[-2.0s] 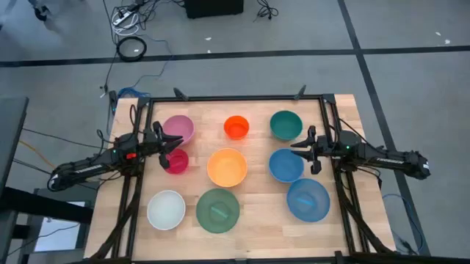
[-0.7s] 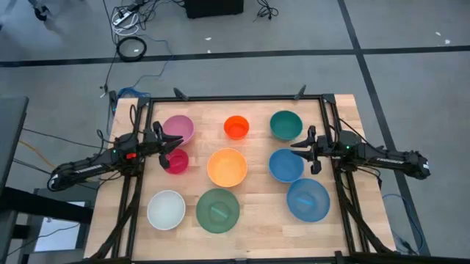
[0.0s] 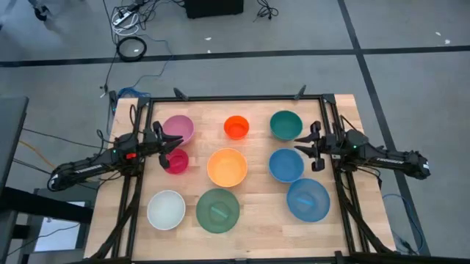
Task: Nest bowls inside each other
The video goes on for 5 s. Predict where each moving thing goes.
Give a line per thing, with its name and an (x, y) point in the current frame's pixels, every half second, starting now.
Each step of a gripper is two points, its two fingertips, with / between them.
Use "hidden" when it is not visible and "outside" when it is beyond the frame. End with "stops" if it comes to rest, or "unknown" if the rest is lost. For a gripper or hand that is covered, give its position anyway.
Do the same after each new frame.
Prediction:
translucent green bowl: (217, 210) (217, 210) (217, 210) (217, 210) (217, 210) (217, 210) (217, 210) (217, 209) (212, 211) (211, 214) (229, 204)
white bowl: (166, 210) (166, 210) (166, 210) (166, 210) (166, 210) (166, 210) (166, 210) (166, 210) (160, 209) (151, 207) (151, 207)
robot's left gripper: (183, 138)/(184, 141) (179, 133)/(180, 136) (176, 130)/(176, 133) (182, 137)/(182, 142) (192, 165)/(192, 170) (198, 182)/(197, 188) (202, 188)/(202, 195) (205, 189)/(206, 195) (207, 193)/(208, 197) (210, 195)/(210, 195) (230, 183)/(230, 183)
robot's right gripper: (295, 146)/(294, 141) (297, 144)/(296, 139) (302, 141)/(300, 136) (298, 140)/(297, 131) (297, 136)/(297, 128) (298, 140)/(300, 134) (296, 148)/(298, 141) (297, 154)/(299, 147) stops

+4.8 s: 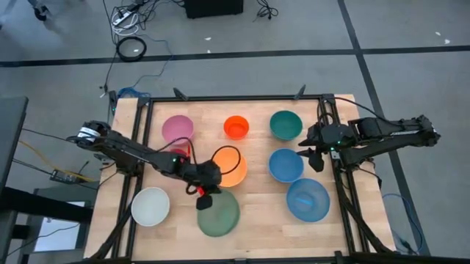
translucent green bowl: (218, 213) (245, 191) (272, 188) (289, 187) (303, 186) (305, 190) (301, 194) (304, 196) (309, 199) stops
robot's left gripper: (222, 191)/(222, 191) (247, 166)/(247, 166) (278, 167)/(278, 167) (301, 159)/(301, 160) (306, 164)/(306, 164) (304, 167)/(304, 168) (304, 169)/(304, 172) (305, 173)/(305, 176) (305, 171)/(305, 178) (301, 171)/(300, 178) (282, 168)/(281, 174)
robot's right gripper: (297, 154)/(299, 146) (296, 148)/(298, 141) (294, 128)/(296, 119) (298, 131)/(300, 121) (298, 132)/(300, 122) (298, 132)/(300, 122) (298, 132)/(300, 122) (298, 132)/(300, 123) (298, 133)/(299, 123) (295, 140)/(297, 132) (297, 159)/(299, 152)

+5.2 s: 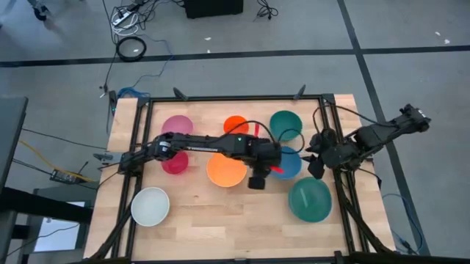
large light orange bowl: (227, 167) (227, 167) (227, 167) (227, 167) (227, 167) (227, 167) (227, 167) (227, 167) (227, 167) (227, 167) (238, 162)
robot's left gripper: (266, 164)/(265, 171) (234, 148)/(234, 156) (213, 127)/(214, 136) (204, 121)/(205, 130) (203, 121)/(205, 129) (198, 116)/(200, 124) (174, 135)/(177, 142) (200, 167)/(201, 174) (211, 173)/(210, 179) (216, 179)/(213, 185) (218, 181)/(218, 183)
robot's right gripper: (303, 159)/(306, 152) (307, 176)/(309, 169) (303, 179)/(305, 172) (303, 179)/(305, 172) (302, 182)/(304, 175) (295, 170)/(297, 163) (297, 138)/(302, 130) (302, 123)/(307, 117) (299, 125)/(304, 119) stops

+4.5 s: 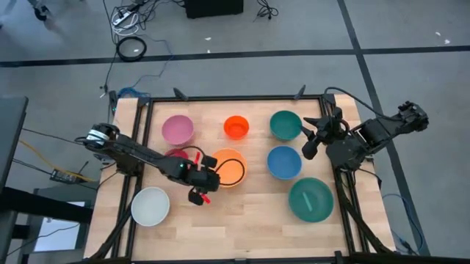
large light orange bowl: (227, 167) (238, 162) (249, 156) (266, 158) (292, 169) (304, 181) (306, 186) (309, 192) (312, 197) stops
robot's left gripper: (216, 179)/(213, 185) (218, 181)/(218, 183) (236, 181)/(236, 181) (261, 169)/(261, 169) (283, 187)/(283, 188) (293, 200)/(293, 200) (295, 197)/(294, 199) (296, 197)/(294, 200) (299, 200)/(297, 203) (277, 172)/(275, 175) (230, 149)/(230, 152)
robot's right gripper: (298, 126)/(303, 120) (299, 126)/(303, 120) (299, 124)/(304, 118) (301, 121)/(305, 115) (317, 99)/(324, 95) (319, 98)/(326, 93) (317, 100)/(324, 96) (317, 101)/(323, 96) (316, 102)/(322, 97) (314, 105)/(320, 100) (313, 121)/(318, 117)

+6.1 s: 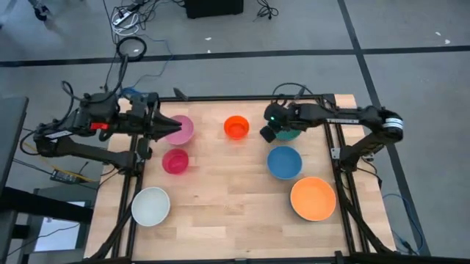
dark teal bowl: (286, 125) (286, 125) (287, 125) (286, 125) (289, 128) (303, 153) (317, 178) (316, 191) (312, 197) stops
robot's left gripper: (181, 124)/(181, 127) (180, 127)/(181, 130) (178, 128)/(178, 131) (177, 129)/(178, 132) (177, 127)/(178, 130) (177, 129)/(178, 132) (183, 134)/(184, 136) stops
robot's right gripper: (269, 124)/(272, 121) (268, 127)/(271, 124) (272, 133)/(276, 130) (274, 137)/(277, 134) (276, 131)/(276, 131) (298, 155)/(298, 155) (310, 193)/(310, 193) (306, 206)/(306, 206) (307, 215)/(309, 208) (298, 177)/(301, 170) (292, 152)/(298, 145)

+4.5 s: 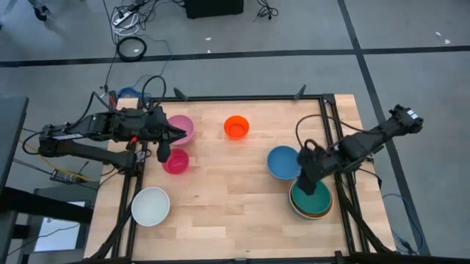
solid blue bowl: (284, 162) (284, 162) (284, 162) (284, 163) (282, 163) (288, 168) (309, 180) (310, 187) (310, 194) stops
robot's right gripper: (298, 177)/(301, 170) (292, 152)/(298, 145) (285, 150)/(291, 143) (283, 154)/(288, 146) (286, 156)/(288, 153) (291, 148)/(291, 148) (312, 172)/(312, 172) (322, 177)/(322, 177) (314, 180)/(316, 178) (320, 186)/(324, 180) (323, 182)/(327, 177)

